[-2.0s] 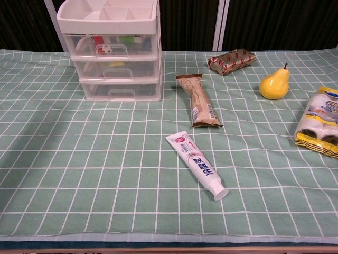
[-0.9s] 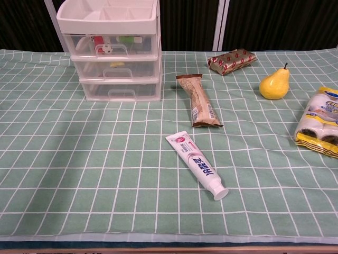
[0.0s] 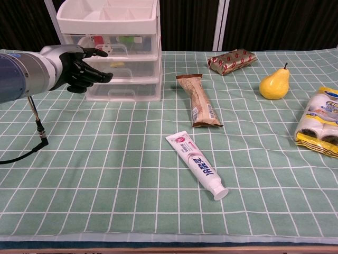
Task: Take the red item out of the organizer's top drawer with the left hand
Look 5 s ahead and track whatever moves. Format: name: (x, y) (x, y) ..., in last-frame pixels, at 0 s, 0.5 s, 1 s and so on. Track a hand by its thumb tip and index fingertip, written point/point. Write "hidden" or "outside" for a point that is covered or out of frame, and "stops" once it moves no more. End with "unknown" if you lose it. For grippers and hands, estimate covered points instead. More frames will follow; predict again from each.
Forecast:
small red cap: (99, 44) (99, 44) (99, 44) (102, 44) (104, 47) (102, 49) (97, 50) (97, 50) (97, 50) (97, 52) (96, 58)
clear plastic drawer: (114, 41) (114, 41) (114, 41) (117, 41) (118, 43) (116, 47) (114, 47) (114, 47) (115, 47) (115, 49) (114, 54)
miniature soccer ball: (107, 49) (107, 49) (107, 49) (110, 49) (112, 51) (111, 55) (109, 50) (110, 51) (113, 53) (113, 55) (112, 61)
green and white glue stick: (129, 39) (129, 39) (129, 39) (133, 39) (132, 43) (127, 55) (127, 50) (127, 50) (127, 51) (126, 52) (124, 58)
left robot hand: (111, 75)/(107, 55) (125, 74)/(119, 56) (129, 67)/(124, 53) (134, 65)/(130, 57) (134, 68)/(133, 60) (132, 74)/(134, 66) (127, 73)/(131, 65) (115, 62)/(124, 50) (101, 48)/(111, 32) (94, 54)/(102, 44) (92, 61)/(99, 57)

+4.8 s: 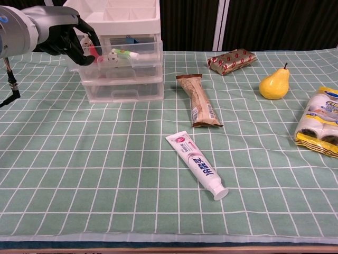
small red cap: (97, 55) (94, 63) (91, 71) (93, 76) stops
clear plastic drawer: (115, 51) (114, 58) (112, 65) (114, 68) stops
miniature soccer ball: (112, 58) (111, 67) (110, 75) (112, 78) (111, 80) (107, 80) stops
green and white glue stick: (125, 54) (123, 64) (120, 72) (124, 75) (126, 77) stops
left robot hand: (93, 58)/(100, 53) (90, 65)/(98, 62) (87, 71)/(96, 70) (87, 64)/(99, 50) (88, 57)/(102, 36) (87, 53)/(104, 37) (82, 63)/(104, 49) (78, 73)/(102, 61) (79, 77)/(101, 66) (84, 81)/(102, 71) (86, 77)/(99, 71)

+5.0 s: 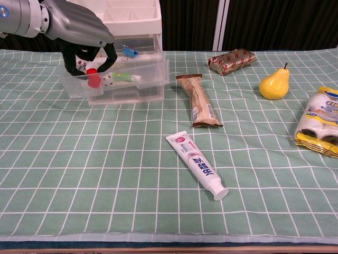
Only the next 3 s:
small red cap: (93, 78) (101, 53) (69, 33) (26, 109) (49, 145) (58, 158) (59, 160)
miniature soccer ball: (107, 80) (105, 81) (78, 86) stops
left robot hand: (86, 77)/(99, 71) (93, 53)/(105, 47) (57, 34)/(71, 24) (15, 109)/(31, 101) (39, 144)/(53, 137) (44, 161)/(59, 149) (35, 134)/(60, 110)

